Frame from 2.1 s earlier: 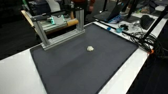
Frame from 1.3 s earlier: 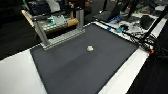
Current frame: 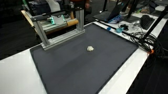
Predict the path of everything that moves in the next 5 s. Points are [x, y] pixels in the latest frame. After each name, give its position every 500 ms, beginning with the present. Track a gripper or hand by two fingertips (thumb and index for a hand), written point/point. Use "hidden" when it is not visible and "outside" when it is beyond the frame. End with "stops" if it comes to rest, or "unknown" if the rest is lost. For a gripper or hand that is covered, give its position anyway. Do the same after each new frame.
gripper: outside outside outside [65, 2]/[75, 0] [65, 2]/[75, 0] [67, 5]/[76, 3] [67, 7]/[76, 5] [66, 7]/[76, 6] [67, 7]/[76, 6] [68, 7]/[74, 7] [67, 7]/[74, 6]

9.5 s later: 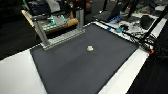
wooden roller: [72, 19] [72, 19] [72, 19] [72, 19] [73, 19] [73, 19] [74, 19] [79, 18] [87, 18] [91, 21] [92, 30]
human hand: [86, 7]/[87, 8] [86, 7]/[88, 8] [86, 7]/[88, 8] [86, 7]/[88, 8] [86, 7]/[88, 8] [86, 7]/[88, 8] [86, 7]/[88, 8] [87, 7]/[88, 8] [93, 8]/[94, 9] [100, 9]/[101, 11] [97, 10]/[98, 11]
gripper: [67, 6]/[76, 5] [67, 6]/[75, 4] [66, 7]/[74, 5] [66, 7]/[73, 6] [68, 7]/[73, 6] [68, 7]/[73, 6] [68, 7]/[72, 6] [73, 4]/[77, 3] [84, 3]/[88, 2] [86, 4]/[91, 3] [90, 17]/[95, 15]

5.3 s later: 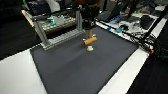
wooden roller: [90, 37] [90, 39] [90, 42] [90, 43] [90, 44] [91, 44] [93, 45] [94, 46] [96, 44] [94, 45] [92, 45]
gripper: [88, 25]/[92, 24] [87, 28]/[92, 26] [87, 32]/[92, 31] [88, 34]/[93, 32] [89, 35]/[94, 33] [90, 36]/[95, 34] [92, 37]/[96, 35] [93, 39]/[98, 38] [96, 34]/[100, 33] [93, 35]/[98, 33] [91, 35]/[95, 34]

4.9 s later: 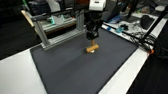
wooden roller: [92, 45] [92, 44] [91, 44] [90, 44] [87, 41] [86, 37] [88, 32] [90, 32] [90, 34] [91, 35] [91, 38]
gripper: [91, 35]/[96, 34] [90, 35]/[95, 33] [90, 35]/[95, 33] [90, 35]/[94, 33] [87, 35]/[91, 33] [86, 30]/[90, 28] [93, 19]/[94, 18] [95, 20]/[96, 19] [96, 22]/[95, 20] [99, 24]/[96, 22] [99, 28]/[95, 25]

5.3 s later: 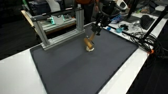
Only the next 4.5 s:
wooden roller: [91, 40] [91, 41] [90, 43] [88, 46] [90, 42] [93, 38] [96, 40] [95, 43] [93, 44] [92, 45]
gripper: [98, 30]/[95, 28] [99, 33]/[96, 31] [99, 33]/[96, 31] [96, 38]/[93, 35] [98, 34]/[94, 31] [104, 25]/[100, 23] [104, 28]/[100, 26] [102, 33]/[99, 31] [101, 34]/[97, 32] [100, 36]/[97, 33]

